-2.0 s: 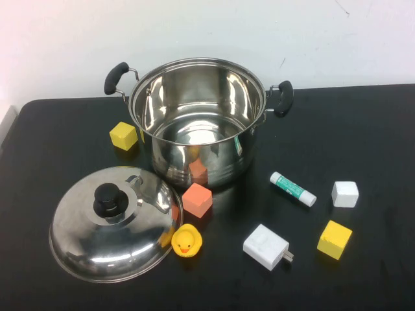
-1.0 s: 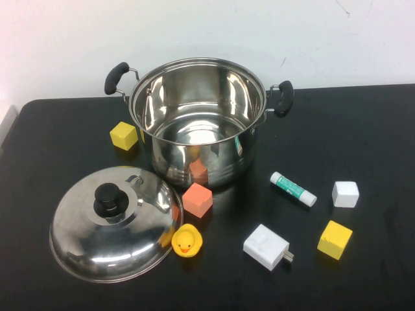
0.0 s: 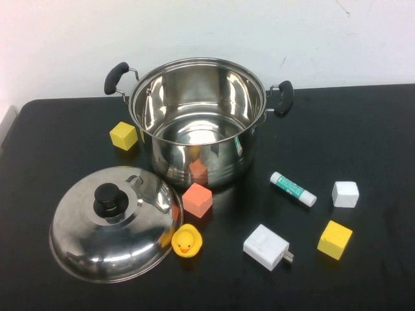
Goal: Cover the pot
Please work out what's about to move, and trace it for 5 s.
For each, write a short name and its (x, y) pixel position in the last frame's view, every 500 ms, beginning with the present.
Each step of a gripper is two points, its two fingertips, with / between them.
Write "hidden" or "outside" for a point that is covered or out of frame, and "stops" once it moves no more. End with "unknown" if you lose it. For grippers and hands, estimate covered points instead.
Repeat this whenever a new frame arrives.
steel pot lid with black knob: (116, 224) (116, 224) (116, 224) (116, 224) (105, 208) (94, 191) (95, 142) (139, 69) (183, 57) (208, 86) (203, 90)
robot's left gripper: outside outside (3, 118)/(16, 120) (82, 162)/(115, 170) (91, 176)/(117, 181) (76, 151)/(98, 155) (30, 116)/(57, 117) outside outside/(204, 2) (205, 37)/(223, 42) (201, 42)/(219, 48)

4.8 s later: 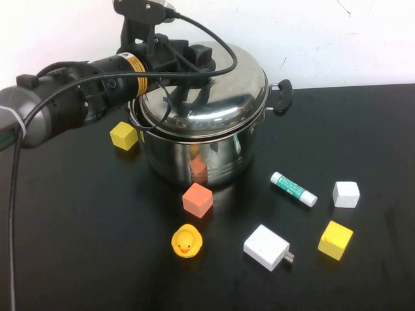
steel pot lid with black knob: (204, 90) (202, 91) (199, 93) (197, 96) (195, 96) (197, 95) stops
robot's left gripper: (201, 40)/(219, 45) (199, 43)/(217, 49) (198, 45)/(216, 51) (198, 55)/(216, 62) (199, 50)/(216, 58) (206, 56)/(224, 63) (207, 57)/(225, 63) (200, 54)/(221, 60) outside outside (45, 181)/(45, 181)

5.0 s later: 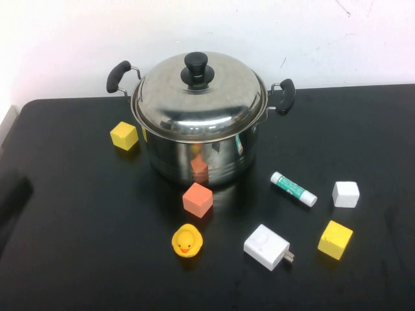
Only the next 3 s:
robot's left gripper: (45, 181)/(45, 181) (85, 279)/(85, 280) (48, 286)/(48, 286) outside (12, 304)/(12, 304) (16, 310)/(16, 310) (15, 310)/(15, 310)

